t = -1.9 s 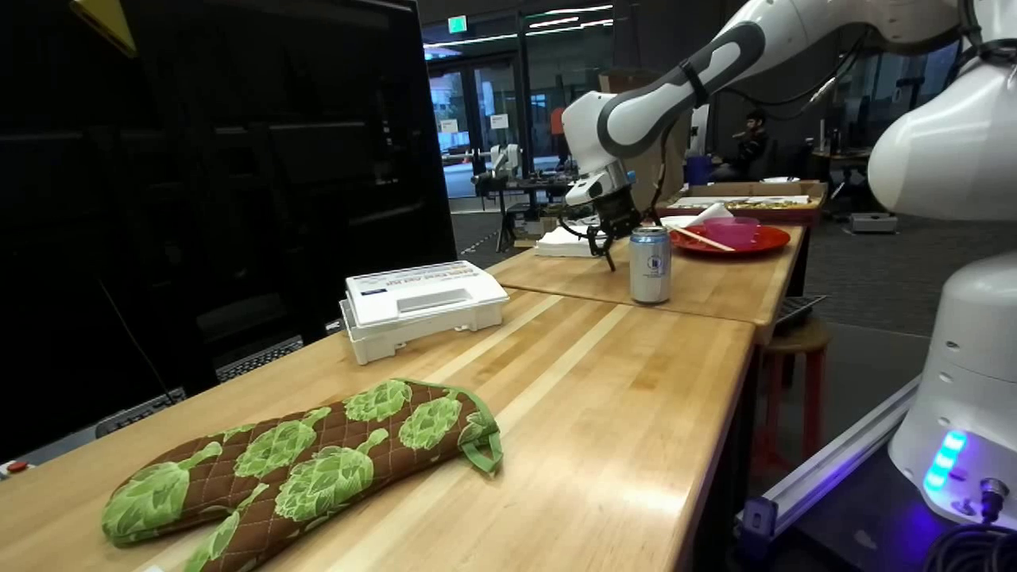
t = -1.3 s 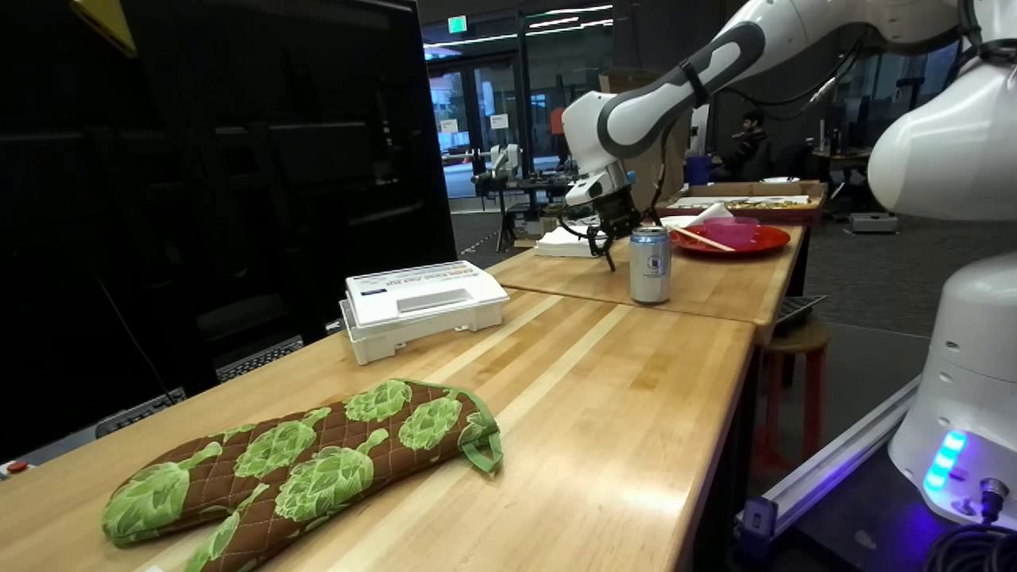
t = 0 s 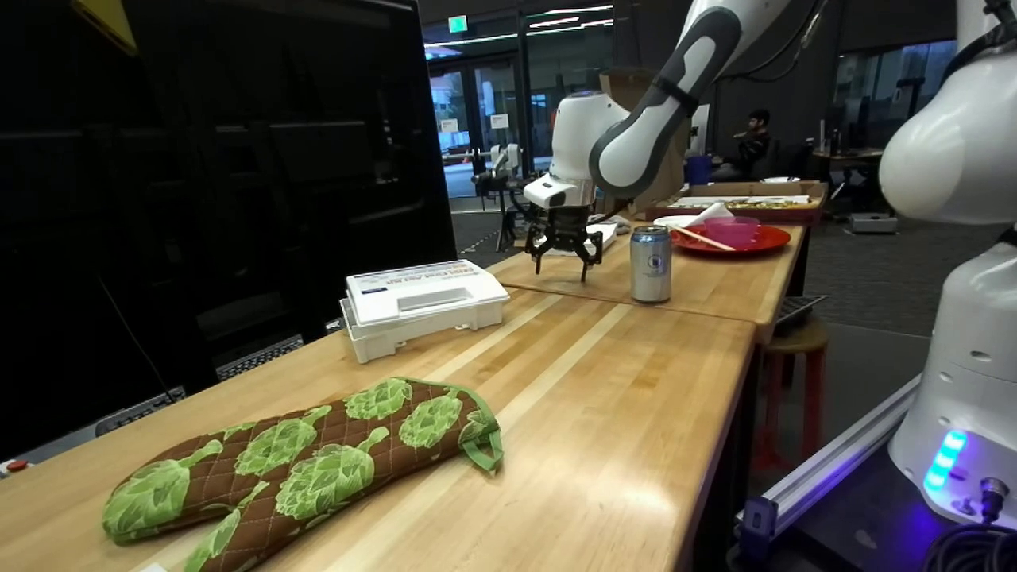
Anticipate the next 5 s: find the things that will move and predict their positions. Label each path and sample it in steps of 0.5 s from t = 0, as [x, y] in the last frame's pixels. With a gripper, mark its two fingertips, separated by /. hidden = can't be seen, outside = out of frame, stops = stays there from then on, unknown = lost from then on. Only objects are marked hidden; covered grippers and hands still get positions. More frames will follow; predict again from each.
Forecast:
gripper: [539, 273]/[580, 279] [531, 264]/[574, 276] [531, 252]/[575, 266] [547, 255]/[594, 268] [561, 272]/[611, 279] [566, 286]/[618, 290] [571, 289]/[622, 294] [576, 313]/[629, 311] [579, 326]/[636, 320] [573, 272]/[640, 268] [605, 210]/[673, 210]

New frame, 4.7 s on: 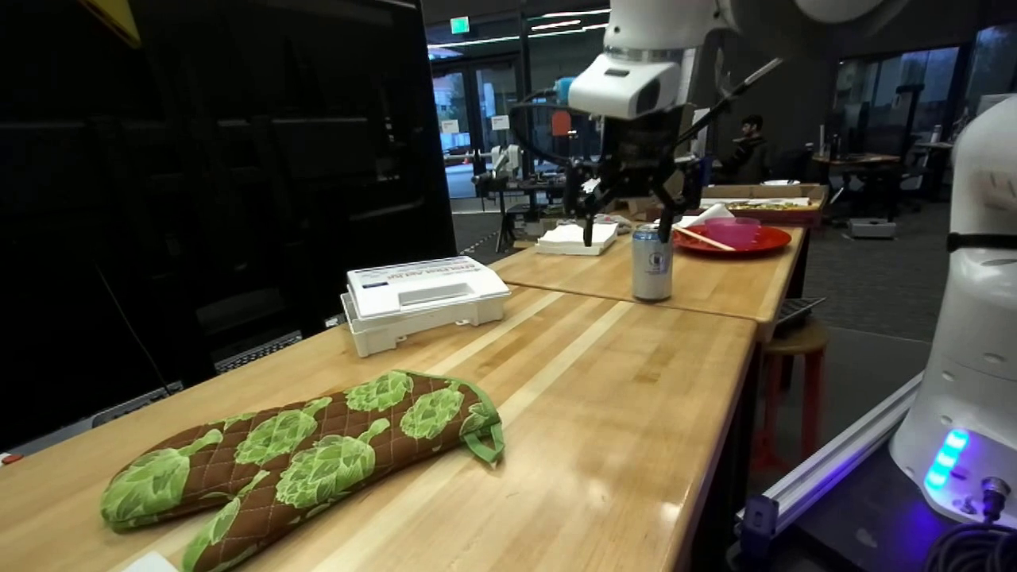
gripper: [589, 245]/[658, 242] [605, 206]/[670, 203] [618, 235]/[684, 226] [631, 249]/[699, 236] [638, 243]/[675, 238] [647, 250]/[648, 250] [628, 262]/[629, 262] [624, 268]/[625, 268] [625, 276]/[626, 276] stops

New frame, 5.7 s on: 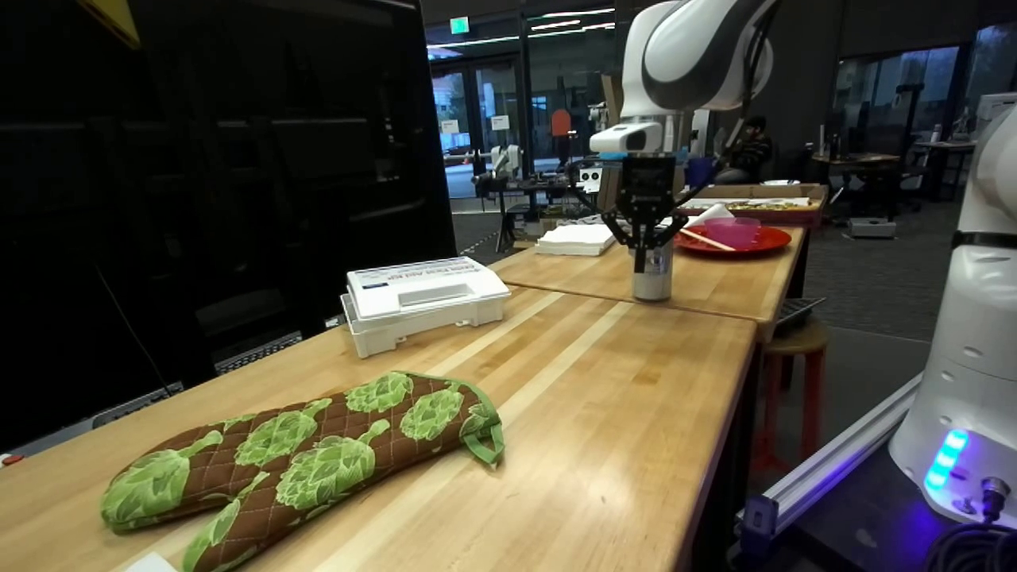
gripper: [639, 274]/[639, 274] [642, 273]/[642, 273] [642, 272]/[643, 272] [647, 268]/[647, 268] [653, 263]/[653, 263] [655, 259]/[655, 259] [656, 250]/[656, 250] [656, 250]/[657, 250] [646, 245]/[647, 245] [647, 190]/[648, 190] [665, 148]/[666, 148]

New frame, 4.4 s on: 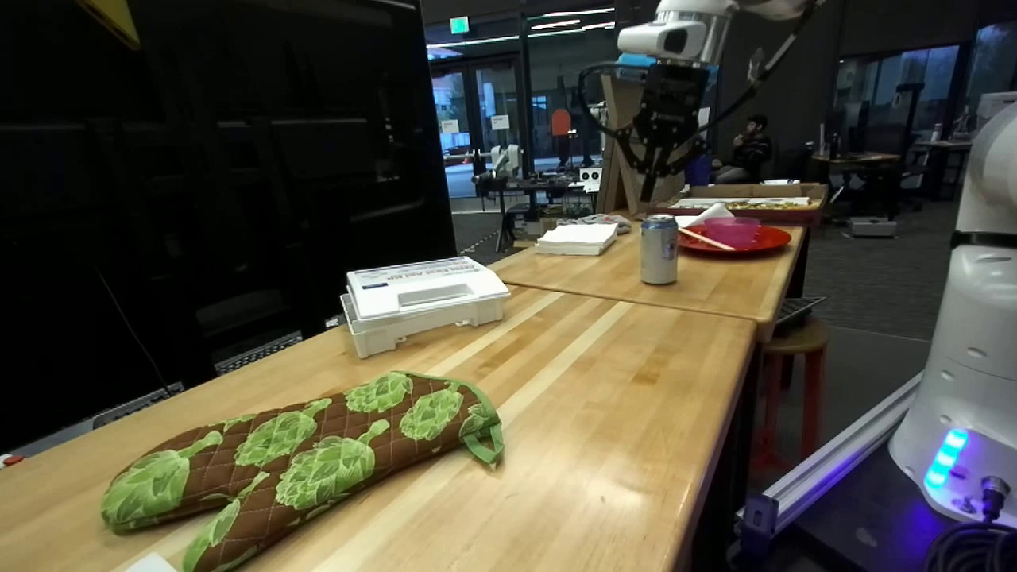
gripper: [643, 202]/[644, 203] [661, 154]/[662, 154] [681, 137]/[681, 137] [689, 164]/[690, 164] [681, 164]/[697, 169] [650, 120]/[676, 142] [679, 75]/[695, 108] [732, 68]/[754, 97] [730, 91]/[768, 106] [724, 90]/[765, 101] [728, 102]/[772, 110]

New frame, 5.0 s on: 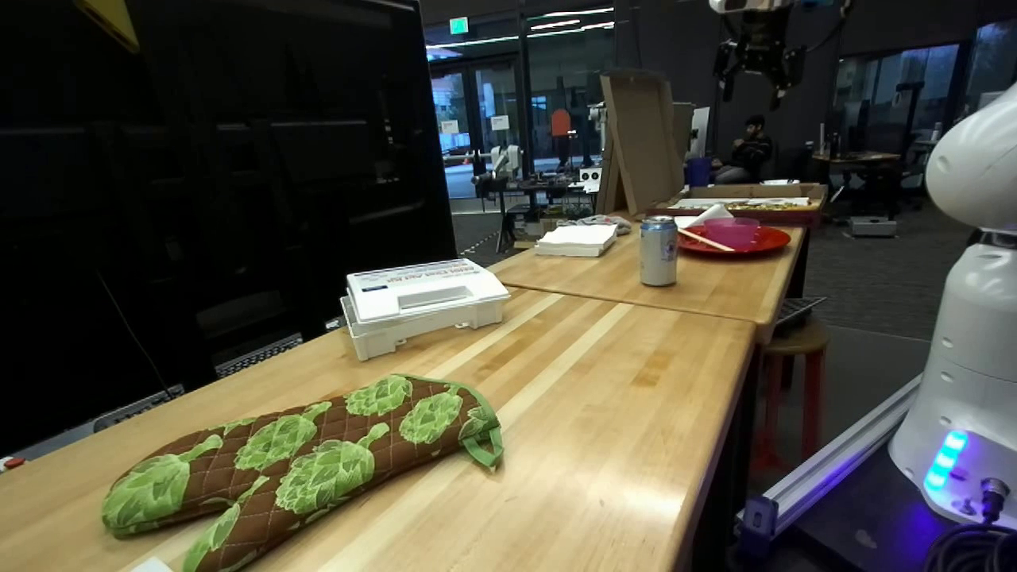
gripper: [728, 102]/[772, 110] [708, 143]/[751, 148] [687, 181]/[723, 186] [685, 201]/[703, 204] [695, 202]/[696, 202] [702, 214]/[702, 214] [702, 232]/[702, 232] [699, 229]/[699, 229] [704, 229]/[709, 230] [704, 215]/[719, 219] [710, 208]/[721, 210]

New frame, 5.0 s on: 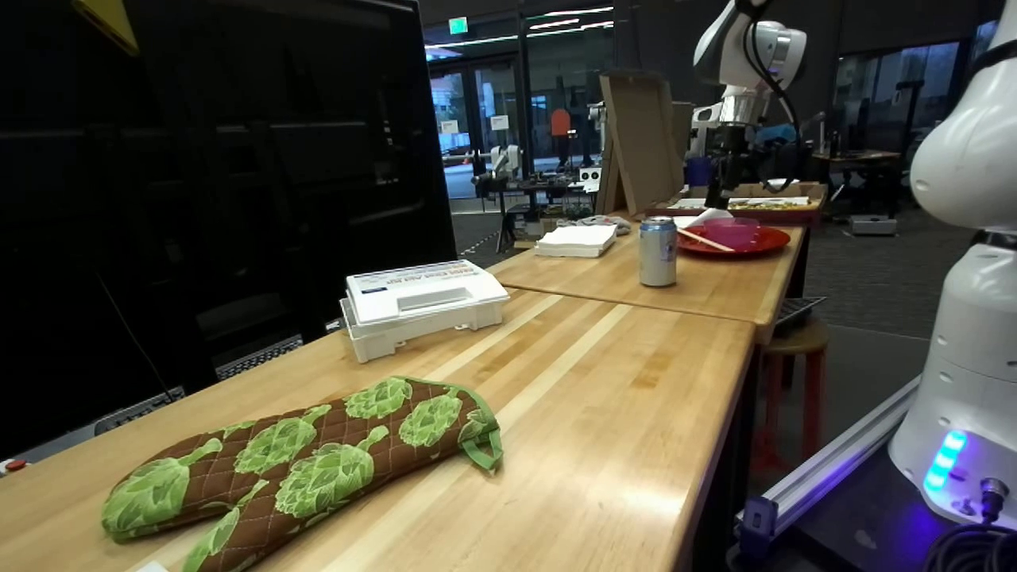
pink plastic bowl: [731, 232] [731, 232] [731, 232] [731, 232] [731, 232] [728, 231] [720, 228] [717, 220] [703, 204] [684, 202] [672, 203]
gripper: [710, 208]/[721, 210] [717, 206]/[718, 208] [724, 214]/[720, 217] [722, 227]/[716, 231] [719, 231]/[714, 236] [716, 234]/[714, 235] [715, 226]/[715, 226] [715, 216]/[715, 217] [710, 205]/[710, 205] [692, 202]/[693, 202] [681, 213]/[682, 213]

